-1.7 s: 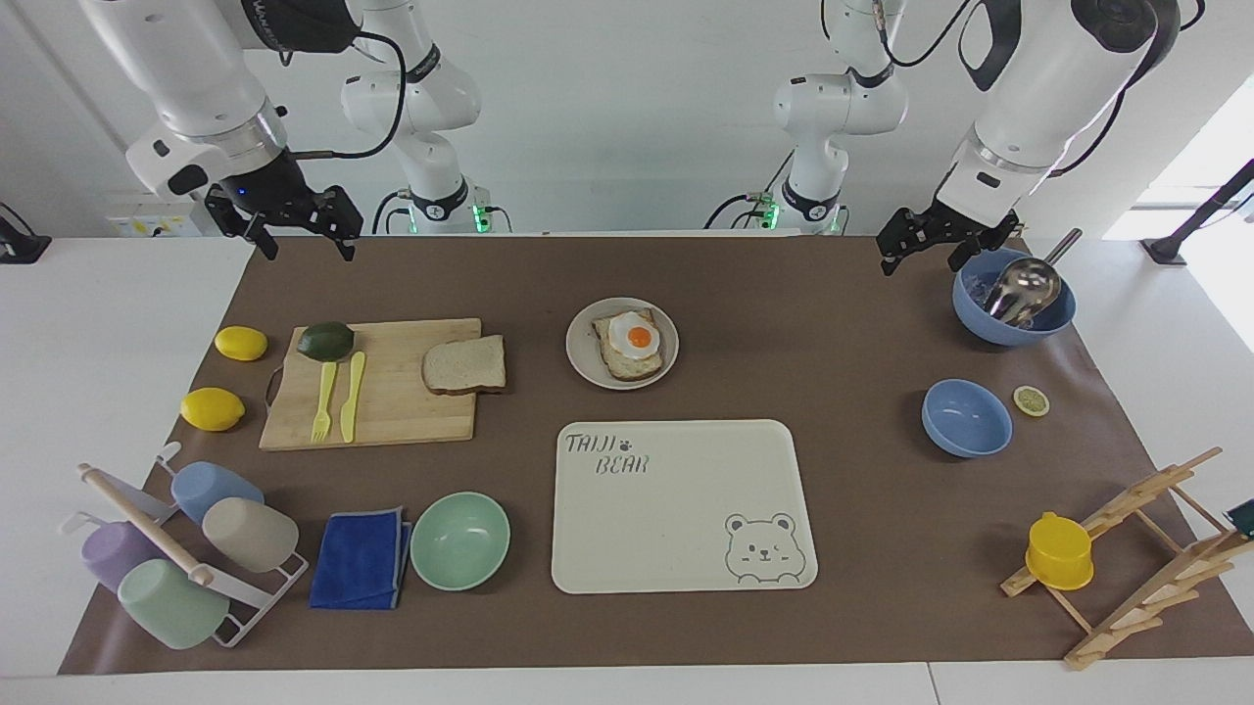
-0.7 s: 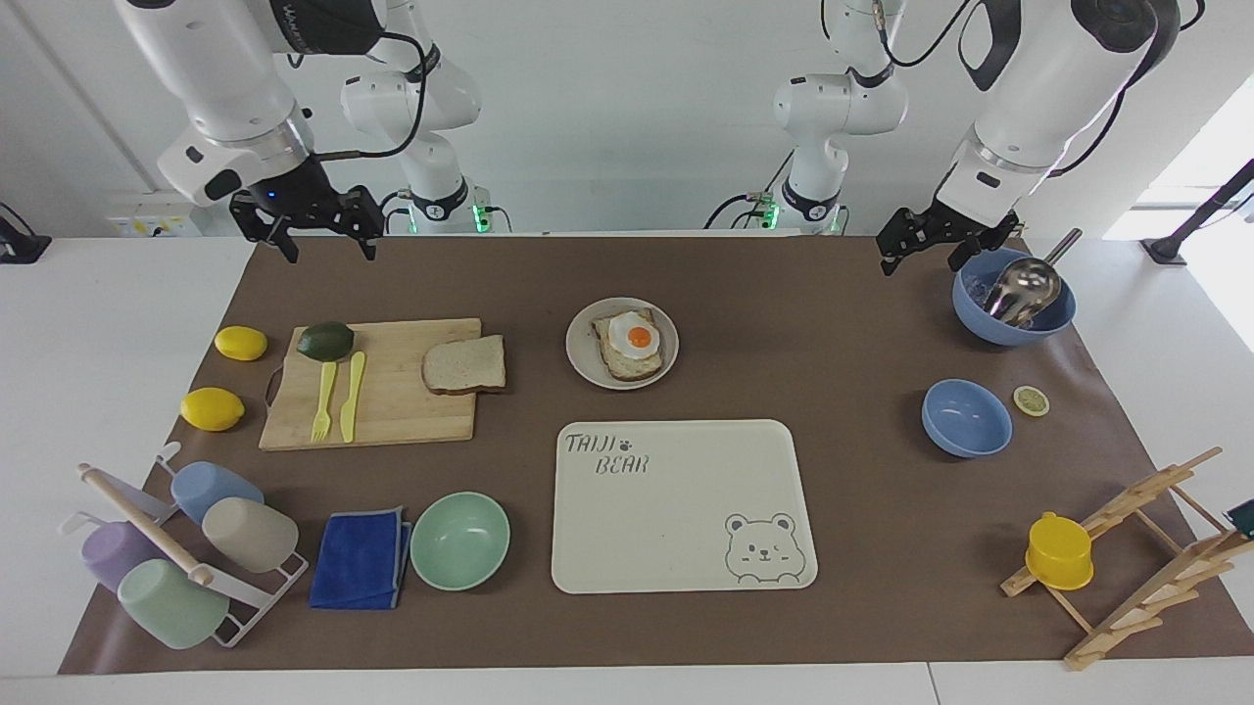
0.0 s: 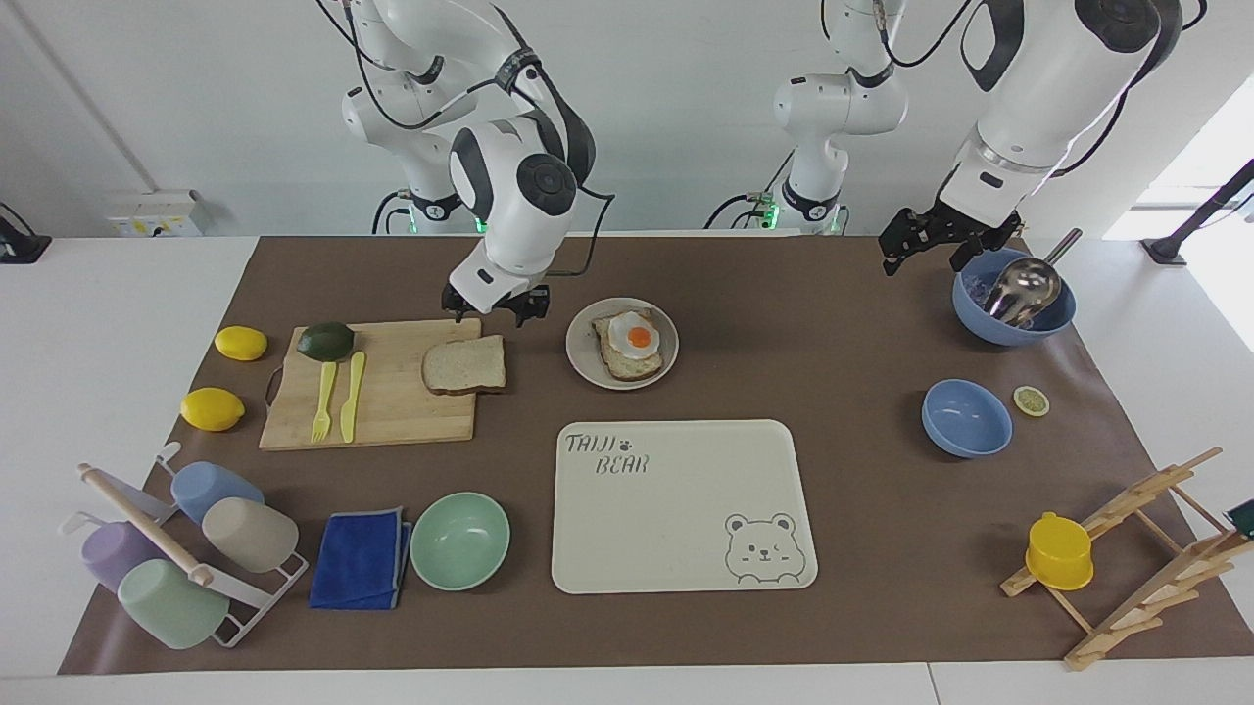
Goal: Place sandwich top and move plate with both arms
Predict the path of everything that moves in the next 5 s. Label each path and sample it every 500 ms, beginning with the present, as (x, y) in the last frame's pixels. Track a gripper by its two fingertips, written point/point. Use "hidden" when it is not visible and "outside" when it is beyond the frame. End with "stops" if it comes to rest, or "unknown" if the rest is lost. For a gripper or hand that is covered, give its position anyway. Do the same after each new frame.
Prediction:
plain bread slice: (464, 364) (464, 364) (464, 364) (464, 364) (465, 364) (474, 362) (598, 320) (617, 334) (627, 339) stops
robot's left gripper: (893, 270)/(956, 265) (892, 270)/(954, 265) (891, 269)/(953, 265) (891, 270)/(953, 265) (892, 273)/(955, 269) (891, 277)/(954, 273) (882, 278)/(945, 275) (881, 278)/(945, 275) (880, 279)/(943, 276) (880, 280)/(943, 277) (864, 292)/(925, 289)
robot's right gripper: (459, 318)/(515, 323) (464, 339)/(513, 343) (471, 343)/(518, 347) (463, 350)/(507, 353) (461, 357)/(502, 359) (482, 349)/(490, 350) (597, 301)/(602, 301) (616, 318)/(620, 318) (628, 321)/(636, 321) (632, 322)/(677, 318) (464, 307)/(528, 314)

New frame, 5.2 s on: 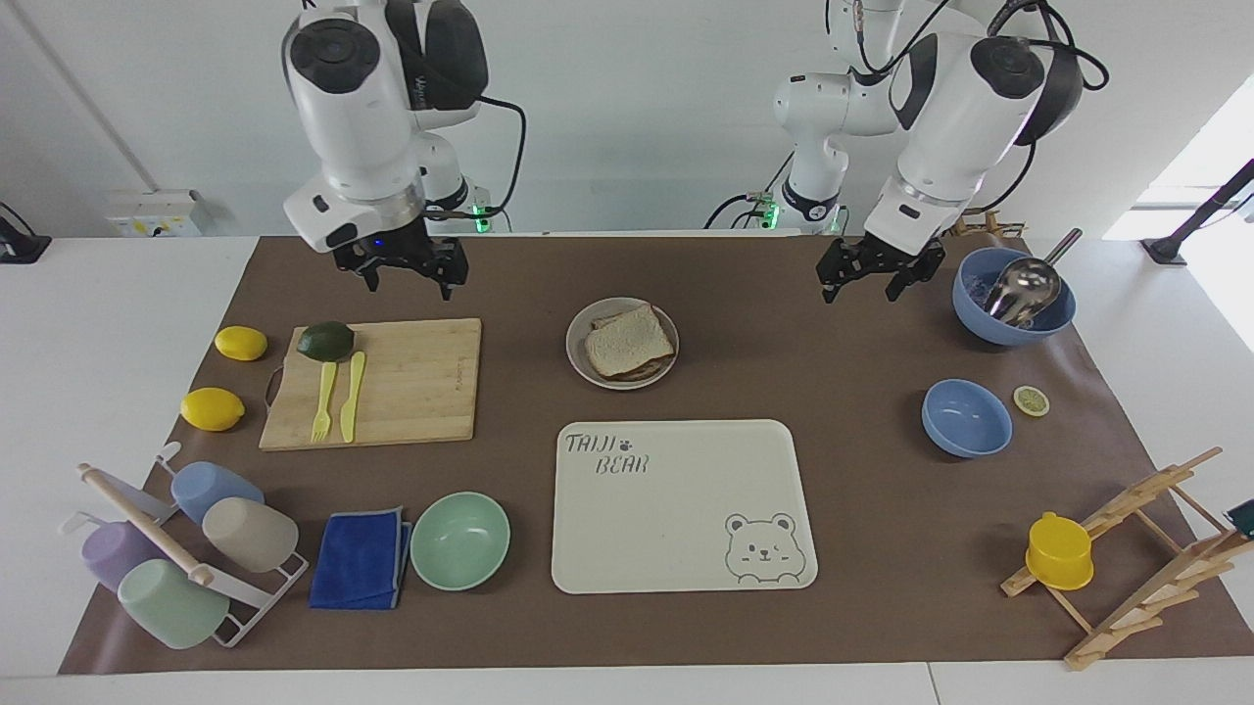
plain bread slice: (629, 341) (629, 341) (629, 341) (629, 341) (629, 341) (627, 343) (627, 344) (629, 350) (674, 362) (713, 424) (713, 500)
round beige plate: (623, 343) (623, 343) (623, 343) (623, 343) (623, 343) (623, 343) (623, 344) (625, 346) (666, 358) (705, 416) (706, 494)
bread slice with fried egg: (629, 345) (629, 345) (629, 345) (629, 345) (629, 345) (629, 345) (627, 346) (627, 350) (668, 360) (705, 418) (707, 492)
robot's left gripper: (831, 299)/(890, 296) (747, 305)/(800, 307) (693, 324)/(737, 326) (672, 332)/(707, 332) (669, 334)/(696, 333) (660, 336)/(683, 335) (666, 338)/(675, 338) (671, 339)/(672, 339) (720, 350)/(722, 350) (772, 406)/(774, 406) (768, 481)/(770, 481)
robot's right gripper: (378, 286)/(445, 295) (304, 257)/(372, 266) (294, 270)/(364, 274) (264, 274)/(335, 275) (260, 269)/(331, 270) stops

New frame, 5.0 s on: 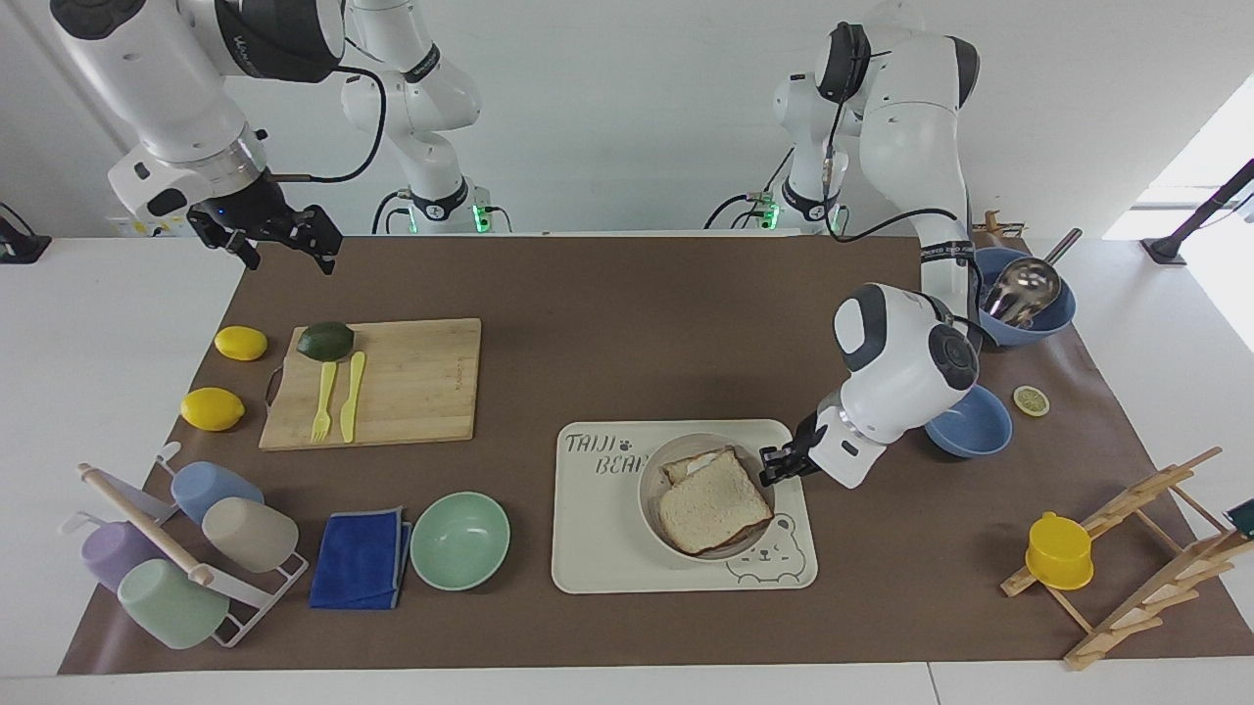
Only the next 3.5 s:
robot's left gripper: (768, 481)/(769, 481) (764, 485)/(766, 485) (759, 475)/(793, 473) (867, 426)/(921, 418) (915, 308)/(976, 299) (906, 275)/(969, 272) (901, 272)/(963, 271) (907, 262)/(971, 261)

